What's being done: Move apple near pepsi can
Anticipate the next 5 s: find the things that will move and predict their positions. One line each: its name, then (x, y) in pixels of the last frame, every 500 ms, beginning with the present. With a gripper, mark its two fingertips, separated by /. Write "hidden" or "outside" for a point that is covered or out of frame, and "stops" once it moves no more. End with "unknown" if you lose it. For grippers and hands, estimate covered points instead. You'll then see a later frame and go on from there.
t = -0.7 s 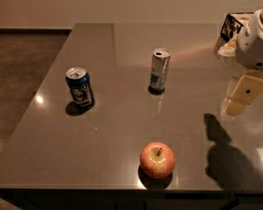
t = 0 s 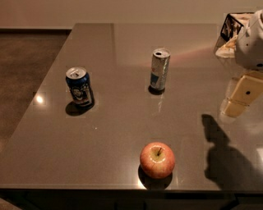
red apple: (157, 160) (157, 160) (157, 160) (157, 160) (157, 160) (157, 157) (157, 149) (141, 130) (124, 112) (115, 103) (109, 100)
robot gripper: (224, 121)/(216, 54) (209, 147)/(191, 76) (191, 171)/(166, 96) (175, 191)/(147, 114) (165, 197)/(138, 128) (157, 190)/(137, 136) (152, 174)/(138, 136) (134, 152)/(125, 118) (115, 130)/(112, 101) (105, 119)/(105, 93) (98, 114)/(101, 90)

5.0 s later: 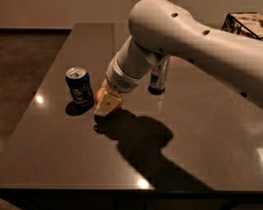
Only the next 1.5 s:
robot gripper: (98, 114)/(101, 90) (97, 115)/(100, 91) (96, 119)/(101, 87) (95, 125)/(103, 82)

